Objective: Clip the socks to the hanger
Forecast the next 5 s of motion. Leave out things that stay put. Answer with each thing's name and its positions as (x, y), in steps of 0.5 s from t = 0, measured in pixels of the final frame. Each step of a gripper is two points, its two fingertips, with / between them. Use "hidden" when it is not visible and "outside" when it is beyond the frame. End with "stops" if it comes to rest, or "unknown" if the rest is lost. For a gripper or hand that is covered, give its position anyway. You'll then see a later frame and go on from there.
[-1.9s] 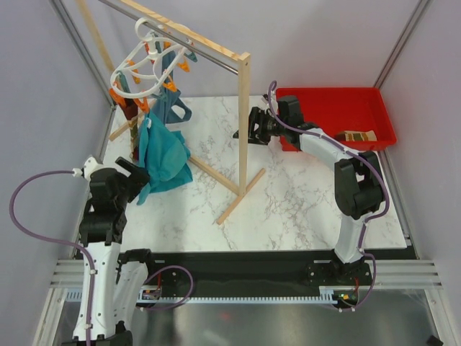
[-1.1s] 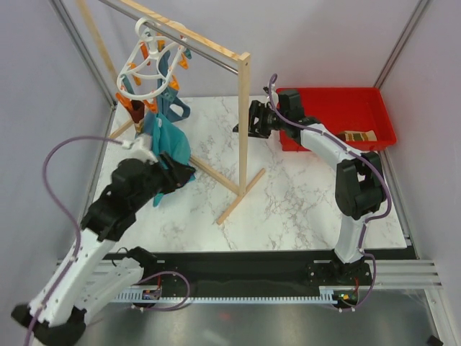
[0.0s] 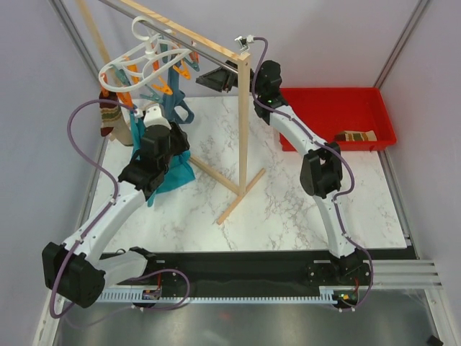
white clip hanger: (148, 61) (149, 61) (148, 61) (148, 61) (148, 61) (148, 61) (148, 61) (150, 63) (152, 63) (155, 61) (157, 61)
orange clip: (183, 71) (182, 63) (181, 65) (180, 65) (180, 65) (178, 64) (177, 67) (180, 74) (185, 79) (188, 82) (190, 82)
robot's left gripper: (173, 137)/(185, 133) (172, 141)/(184, 138) (171, 143)/(183, 139) (172, 145)/(184, 141) (172, 145)/(184, 141) (173, 145)/(185, 141) (182, 144)/(192, 141) (194, 133)/(202, 132) (178, 84)/(189, 75) (178, 86)/(188, 76) (182, 88)/(192, 78)
robot's right gripper: (197, 80)/(200, 78) (188, 76)/(189, 72) (179, 77)/(183, 73) (173, 77)/(177, 73) (174, 75)/(178, 69) (176, 72)/(178, 69) (177, 74)/(177, 73) (183, 83)/(184, 82) (189, 87)/(190, 85) stops

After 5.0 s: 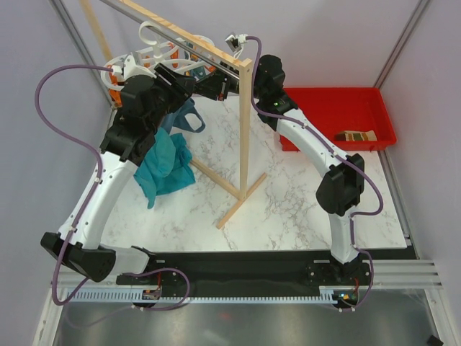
robot's left gripper: (182, 88)/(193, 78) (181, 83)/(189, 74) (183, 79)/(186, 75) (183, 77)/(187, 74) (184, 76)/(188, 73) (184, 76)/(187, 73) (182, 84)/(192, 72) (184, 85)/(192, 76) (187, 80)/(187, 80) stops
robot's right gripper: (191, 88)/(192, 87) (191, 89)/(191, 88) (191, 89)/(191, 88) (190, 90)/(192, 86) (191, 86)/(191, 85) (190, 85)/(190, 85) (187, 88)/(188, 87) (189, 88)/(191, 86) (190, 88)/(191, 86) (194, 104)/(204, 93) (259, 84)/(270, 85)

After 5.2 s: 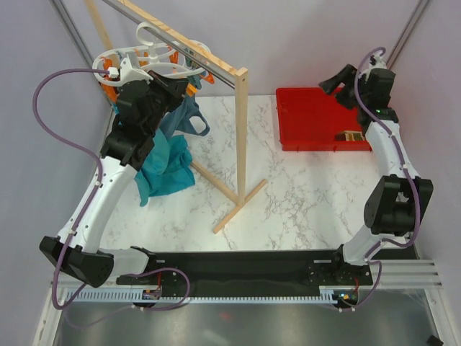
brown striped sock: (356, 136) (356, 136) (356, 136) (356, 136) (356, 136) (356, 136) (356, 136) (349, 131) (336, 122) (334, 123) (331, 125)
white clip hanger: (152, 62) (154, 61) (155, 61) (156, 62) (154, 67) (163, 69) (170, 68) stops
orange clip: (189, 88) (192, 88) (194, 88) (195, 88) (190, 98) (197, 101) (202, 100) stops
robot's left gripper: (185, 81)/(185, 81) (189, 81)/(189, 81) (190, 81)/(190, 81) (192, 81)/(192, 81) (191, 87)/(191, 87) (194, 98)/(194, 98) (203, 93)/(203, 93) (203, 94)/(203, 94) stops
robot's right gripper: (321, 86)/(334, 95) (331, 129)/(347, 137) (318, 137)/(319, 138) (326, 110)/(326, 110) (344, 118)/(354, 124) (340, 123)/(351, 133) (346, 126)/(357, 134) (348, 130)/(348, 130) (331, 112)/(334, 116) (328, 110)/(331, 114) (321, 121)/(327, 124)

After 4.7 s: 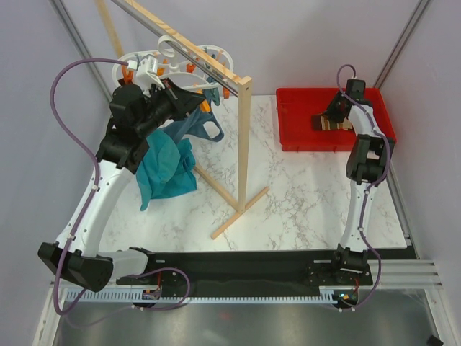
brown striped sock: (333, 123) (332, 126) (332, 126) (332, 125) (330, 124) (326, 125) (322, 125) stops
orange clip: (203, 103) (203, 103) (203, 104) (202, 104) (202, 104) (202, 105) (202, 107) (201, 109) (199, 111) stops
robot's left gripper: (204, 97)/(204, 97) (205, 97)/(205, 97) (204, 97)/(204, 97) (203, 98)/(203, 98) (203, 98)/(203, 98) (203, 99)/(203, 99) (202, 100)/(202, 100) (201, 101)/(201, 101) (198, 103)/(198, 103) stops
robot's right gripper: (324, 116)/(329, 119) (327, 120)/(336, 125) (322, 129)/(326, 137) (321, 129)/(323, 133) (320, 129)/(320, 129) (319, 116)/(319, 116) (313, 116)/(314, 117) (309, 111)/(315, 120) (309, 108)/(321, 109) (299, 125)/(309, 122) (302, 130)/(313, 126)

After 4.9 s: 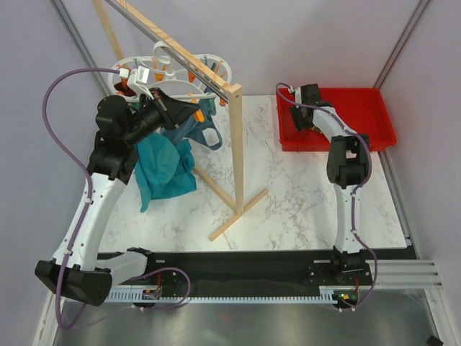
brown striped sock: (320, 125) (320, 125) (319, 124) (312, 122) (274, 123) (239, 143) (216, 148) (210, 142) (205, 140) (206, 138) (202, 137)
white clip hanger: (169, 76) (169, 76) (169, 76) (168, 76) (170, 72) (169, 68) (155, 67) stops
orange clip: (197, 113) (197, 113) (197, 113) (196, 113) (198, 110) (196, 105) (186, 103) (186, 101) (187, 99) stops
robot's left gripper: (197, 106)/(197, 106) (197, 106)/(197, 106) (197, 106)/(197, 106) (195, 107)/(195, 107) (198, 102)/(198, 102) (196, 97)/(196, 97) (181, 96)/(181, 96) (182, 95)/(182, 95) stops
robot's right gripper: (301, 130)/(312, 126) (305, 127)/(318, 123) (313, 124)/(313, 124) (314, 104)/(314, 104) (271, 108)/(271, 108) (242, 135)/(242, 135) (213, 136)/(213, 136) (207, 126)/(207, 126) (204, 128)/(204, 128) (205, 126)/(205, 126) (200, 119)/(200, 119)

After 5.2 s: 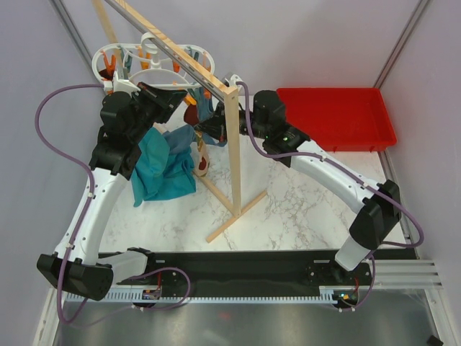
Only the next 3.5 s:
brown striped sock: (199, 141) (200, 139) (200, 137) (199, 136) (198, 129) (198, 123) stops
white clip hanger: (153, 66) (154, 66) (154, 66) (161, 64) (169, 65) (164, 69) (160, 72) (160, 72)
robot's left gripper: (184, 93)/(184, 93) (184, 93)/(184, 93) (185, 93)/(185, 93) (184, 99)/(188, 93) (186, 114)/(195, 100) (177, 123)/(187, 110) (177, 162)/(190, 158) (194, 187)/(205, 185)
robot's right gripper: (197, 126)/(197, 126) (197, 125)/(197, 125) (198, 121)/(198, 121) (197, 119)/(197, 119) (191, 123)/(202, 111) (215, 126)/(233, 115) (271, 151)/(293, 150) (294, 195)/(314, 199)

